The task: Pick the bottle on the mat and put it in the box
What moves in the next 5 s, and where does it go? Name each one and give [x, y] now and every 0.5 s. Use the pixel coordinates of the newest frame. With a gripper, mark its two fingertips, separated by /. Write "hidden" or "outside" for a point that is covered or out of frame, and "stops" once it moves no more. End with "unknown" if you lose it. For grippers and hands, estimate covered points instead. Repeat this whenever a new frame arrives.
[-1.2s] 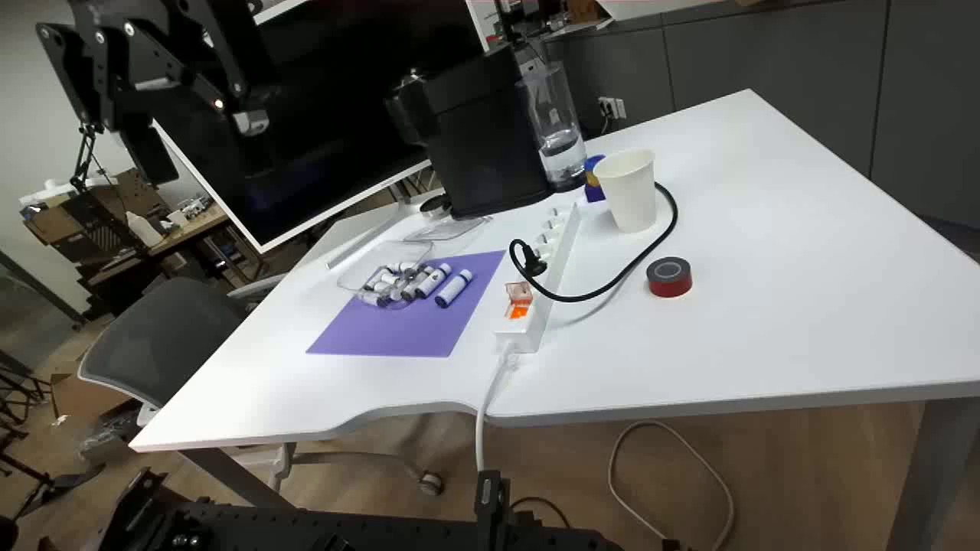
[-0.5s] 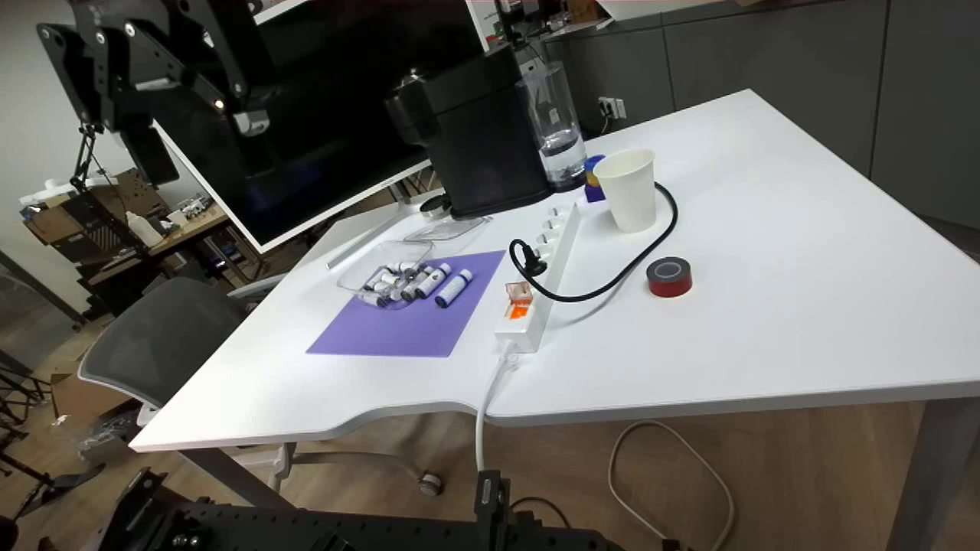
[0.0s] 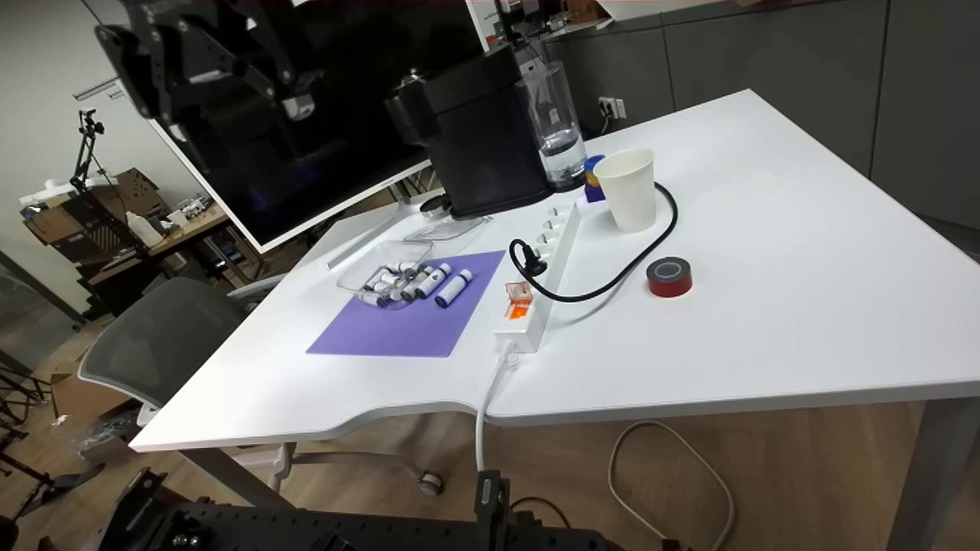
small white bottle with dark cap: [453, 288] [453, 288] [453, 288] [453, 288] [453, 288] [453, 288] [452, 286] [442, 269] [432, 253] [421, 246] [408, 257]
gripper: [313, 150]/[229, 166] [422, 177]/[357, 196] [451, 230]/[396, 238] [472, 251]/[421, 256] [464, 266]/[417, 270] [469, 284]/[425, 285] [476, 287]/[444, 286] [467, 282]/[455, 282] [454, 249]/[442, 251] [427, 236]/[415, 239] [410, 237]/[398, 242]

